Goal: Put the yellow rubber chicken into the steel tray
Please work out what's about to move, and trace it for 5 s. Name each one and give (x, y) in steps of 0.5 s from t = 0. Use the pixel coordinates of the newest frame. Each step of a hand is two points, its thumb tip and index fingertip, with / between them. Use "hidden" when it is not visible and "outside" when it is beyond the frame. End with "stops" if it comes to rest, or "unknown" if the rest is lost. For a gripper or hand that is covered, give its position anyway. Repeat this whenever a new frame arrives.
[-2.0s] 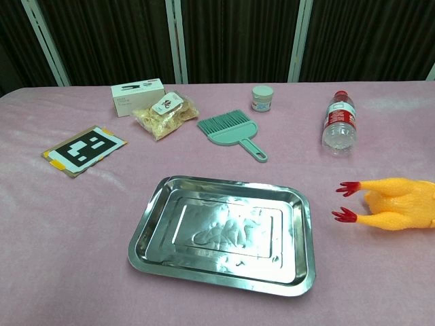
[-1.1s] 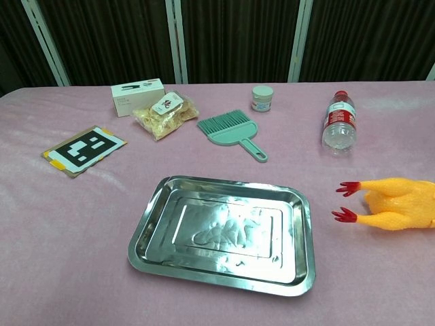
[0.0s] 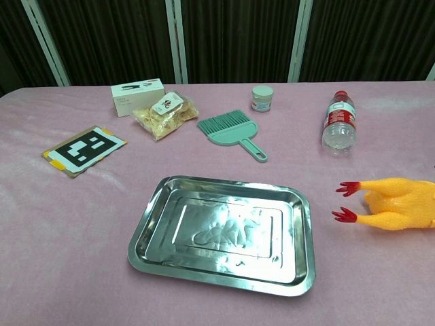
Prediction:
yellow rubber chicken: (420, 204) (420, 204) (422, 209) (418, 209) (400, 183) (384, 165) (372, 132) (366, 123) (334, 127) (308, 122) (306, 117)
steel tray: (226, 232) (226, 232) (226, 232) (226, 232) (220, 233) (202, 238) (188, 242) stops
left robot hand: outside outside outside outside outside outside (0, 166)/(24, 97) (5, 158)/(45, 86) (130, 130)/(169, 59) (235, 164)/(268, 90) (253, 157)/(279, 84)
right robot hand: outside outside outside outside outside (431, 183)/(430, 159) (417, 148)/(421, 127) (409, 140)/(415, 120) (381, 145)/(387, 122) (354, 139)/(362, 115) (353, 134)/(362, 111)

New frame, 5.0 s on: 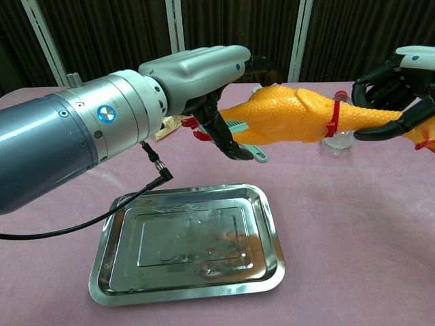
yellow rubber chicken: (306, 117) (309, 116) (307, 113) (310, 111) (312, 113) (313, 107) (313, 105) (315, 101) (317, 101) (320, 99) (326, 100)
left robot hand: (253, 157)/(279, 84) (272, 137)/(292, 77) (281, 124)/(295, 81) (287, 116)/(298, 83) (288, 121)/(301, 68) (297, 126)/(301, 56) (296, 119)/(297, 66) (295, 109)/(293, 70) (296, 109)/(294, 71) (290, 98)/(289, 24) (269, 86)/(260, 6)
right robot hand: (353, 134)/(362, 111) (355, 137)/(363, 112) (353, 139)/(361, 113) (356, 137)/(364, 111) (358, 132)/(365, 107) (358, 129)/(366, 105) (358, 129)/(366, 104) (358, 128)/(367, 103) (360, 128)/(368, 103) (365, 124)/(374, 99) (370, 124)/(378, 100)

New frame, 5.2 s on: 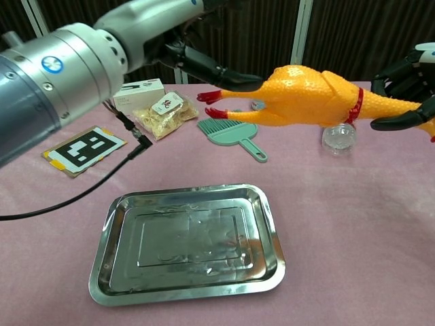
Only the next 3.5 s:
yellow rubber chicken: (328, 100) (291, 150) (234, 180) (186, 197) (176, 216) (184, 232) (186, 243) (186, 246)
left robot hand: (262, 82)/(250, 0) (104, 68)/(76, 0) (59, 78)/(37, 11) (51, 93)/(44, 15) (50, 99)/(49, 20) (48, 97)/(46, 17) (45, 93)/(39, 13) outside
right robot hand: (371, 124)/(380, 100) (336, 168)/(340, 142) (282, 193)/(287, 166) (236, 208)/(242, 182) (225, 223)/(229, 197) (228, 227)/(200, 165) (231, 204)/(196, 127) (316, 133)/(295, 84)

